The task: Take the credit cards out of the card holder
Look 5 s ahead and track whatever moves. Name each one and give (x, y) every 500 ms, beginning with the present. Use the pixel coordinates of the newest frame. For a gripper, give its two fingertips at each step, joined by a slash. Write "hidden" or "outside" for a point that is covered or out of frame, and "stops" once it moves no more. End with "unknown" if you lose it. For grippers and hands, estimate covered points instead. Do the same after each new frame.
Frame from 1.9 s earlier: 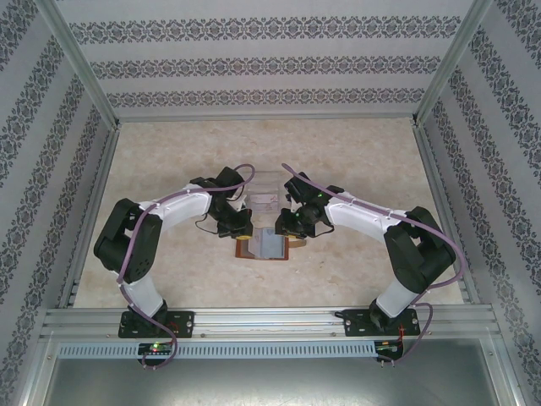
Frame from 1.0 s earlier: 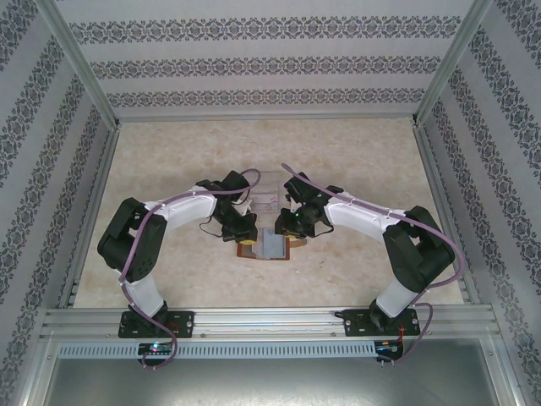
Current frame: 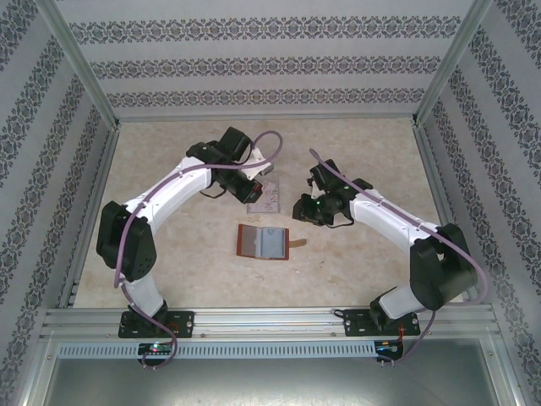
pale pink credit card: (257, 204) (259, 193) (261, 191) (261, 196) stops
robot's left gripper: (258, 197)/(258, 197) (255, 189)/(255, 189) (256, 190)/(256, 190) (254, 197)/(254, 197) (260, 192)/(260, 196) (261, 189)/(262, 193) (256, 187)/(259, 189) (247, 187)/(252, 189) (261, 210)/(266, 210) (269, 230)/(275, 230) (270, 240)/(276, 240)
robot's right gripper: (295, 217)/(303, 219) (301, 215)/(309, 217) (306, 212)/(314, 215) (306, 212)/(314, 215) (306, 212)/(314, 215) (305, 212)/(313, 215) (295, 218)/(303, 221) (284, 230)/(292, 232) (287, 238)/(295, 241) stops

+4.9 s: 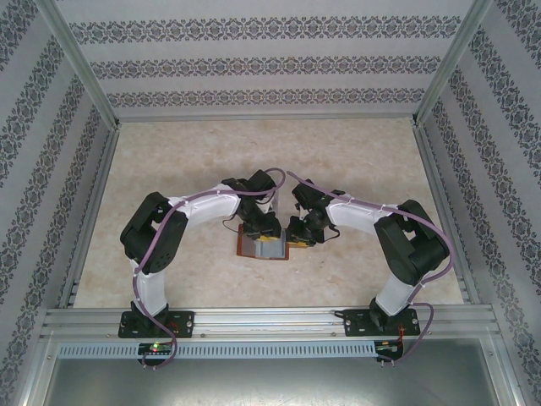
robot's left gripper: (270, 239)/(277, 239) (266, 242)/(268, 242) (263, 242)/(263, 242) (260, 246)/(260, 246) (260, 246)/(260, 246) (259, 238)/(260, 238) (245, 224)/(246, 224) (242, 226)/(243, 225) (245, 228)/(248, 227) (258, 234)/(261, 233) (265, 238)/(268, 237)
robot's right gripper: (290, 241)/(298, 243) (290, 241)/(298, 243) (290, 241)/(298, 243) (287, 237)/(294, 239) (274, 237)/(279, 239) (268, 239)/(272, 240) (257, 237)/(261, 238) (248, 238)/(253, 239) (250, 235)/(254, 237) (273, 234)/(279, 236) (278, 238)/(285, 240)

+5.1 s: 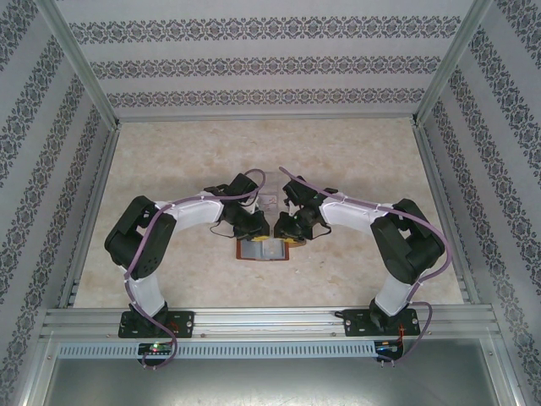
white patterned credit card: (272, 244) (272, 244) (271, 244) (270, 244) (269, 245) (268, 245) (267, 245) (266, 245) (262, 245) (256, 245) (254, 245)
robot's left gripper: (266, 238)/(268, 237) (265, 239)/(268, 238) (264, 241)/(267, 240) (261, 242)/(264, 241) (259, 241)/(263, 240) (254, 243)/(259, 241) (257, 242)/(262, 240) (260, 242)/(262, 241) (255, 242)/(257, 241) (247, 243)/(249, 242) (244, 243)/(246, 243)

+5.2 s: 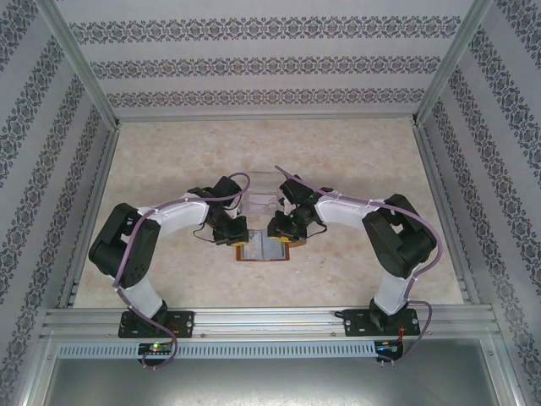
white patterned credit card: (253, 245) (253, 245) (254, 244) (253, 241) (251, 232) (251, 213) (255, 193) (259, 179) (258, 187) stops
robot's left gripper: (244, 243)/(246, 242) (248, 242)/(251, 241) (251, 241)/(252, 240) (249, 237)/(249, 237) (249, 225)/(249, 225) (253, 206)/(253, 206) (258, 187)/(258, 187) (259, 176)/(259, 176) (258, 188)/(258, 188) (256, 184)/(256, 189) (257, 177)/(257, 180)
robot's right gripper: (270, 237)/(278, 239) (270, 237)/(278, 239) (270, 237)/(278, 239) (271, 237)/(279, 239) (276, 230)/(284, 233) (284, 224)/(292, 227) (292, 221)/(300, 224) (295, 222)/(303, 225) (298, 225)/(306, 229) stops

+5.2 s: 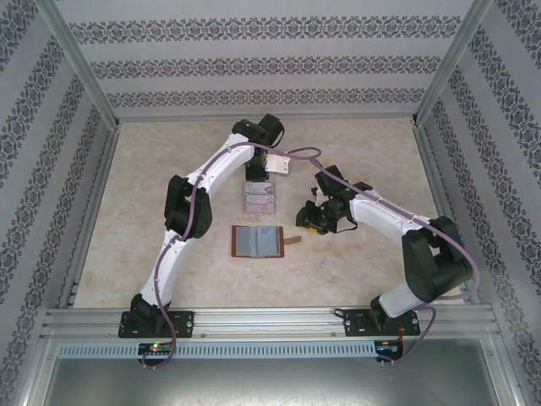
robot's left gripper: (258, 175)/(258, 179) (260, 178)/(260, 182) (259, 181)/(260, 184) (261, 172)/(262, 175) (262, 167)/(263, 167) (246, 161)/(247, 161) (235, 181)/(235, 181) (256, 221)/(256, 221) (260, 212)/(260, 212) (266, 207)/(266, 206) (264, 218)/(264, 218)
robot's right gripper: (298, 226)/(307, 229) (298, 226)/(307, 229) (298, 225)/(307, 228) (298, 225)/(307, 228) (295, 223)/(303, 227) (291, 225)/(300, 227) (286, 225)/(294, 227) (281, 224)/(290, 227) (281, 225)/(289, 228) (280, 227)/(288, 229) (279, 230)/(282, 231)

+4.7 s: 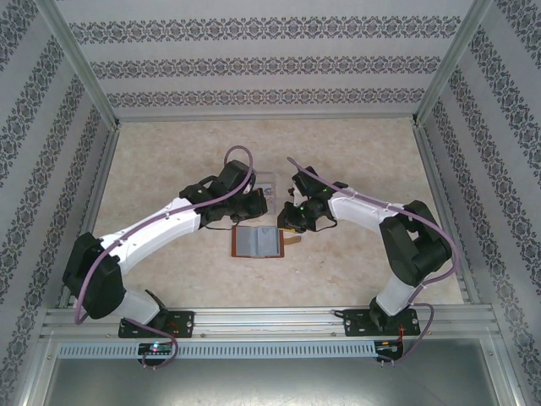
robot's left gripper: (265, 208)/(265, 208) (267, 226)/(267, 226) (270, 236)/(270, 236) (261, 243)/(261, 243) (257, 243)/(257, 243) (258, 243)/(258, 243) (259, 243)/(259, 243) (259, 240)/(259, 240) (242, 219)/(242, 219) (235, 218)/(235, 218) (232, 220)/(233, 220)
robot's right gripper: (279, 227)/(284, 229) (280, 233)/(283, 234) (280, 236)/(282, 237) (280, 236)/(282, 237) (277, 234)/(283, 236) (272, 231)/(278, 233) (269, 237)/(276, 239) (262, 233)/(268, 236) (258, 234)/(265, 237) (245, 233)/(254, 237) (240, 238)/(250, 241)

